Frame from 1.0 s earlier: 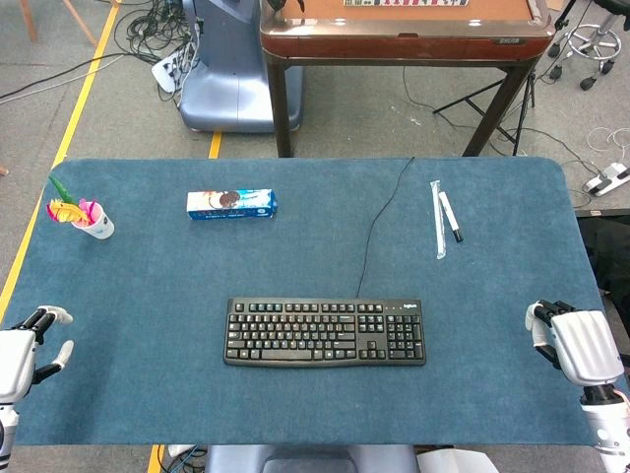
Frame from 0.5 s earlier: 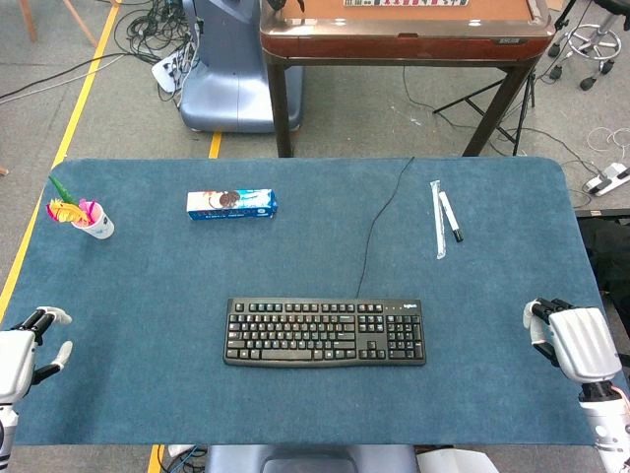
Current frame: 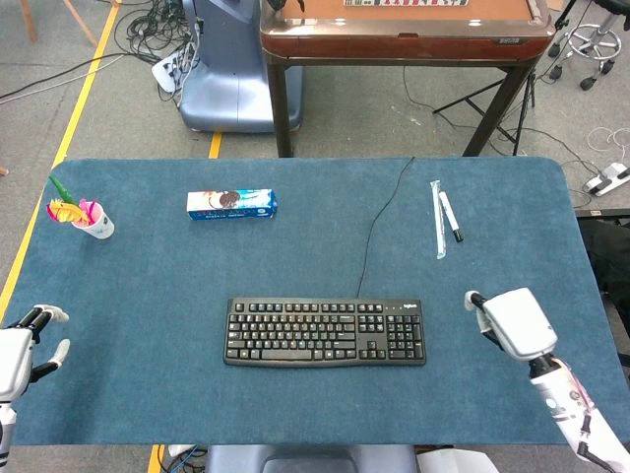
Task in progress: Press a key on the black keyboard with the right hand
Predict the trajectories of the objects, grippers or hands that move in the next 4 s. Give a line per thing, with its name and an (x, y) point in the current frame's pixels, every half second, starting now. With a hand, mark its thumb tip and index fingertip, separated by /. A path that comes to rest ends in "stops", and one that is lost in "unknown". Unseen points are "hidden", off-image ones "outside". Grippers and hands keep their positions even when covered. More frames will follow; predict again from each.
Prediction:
left white robot hand: (66, 341)/(67, 318) (56, 339)/(56, 316) (49, 338)/(49, 315) (47, 337)/(47, 315) (45, 337)/(44, 315) (45, 337)/(44, 316) (48, 339)/(48, 316) (55, 339)/(55, 316) (64, 340)/(65, 316)
right white robot hand: (481, 314)/(470, 306) (411, 314)/(397, 304) (366, 331)/(354, 325) (354, 339)/(342, 338) (347, 343)/(335, 344) (347, 343)/(335, 343) (358, 339)/(347, 333) (422, 328)/(408, 314) (490, 330)/(477, 312)

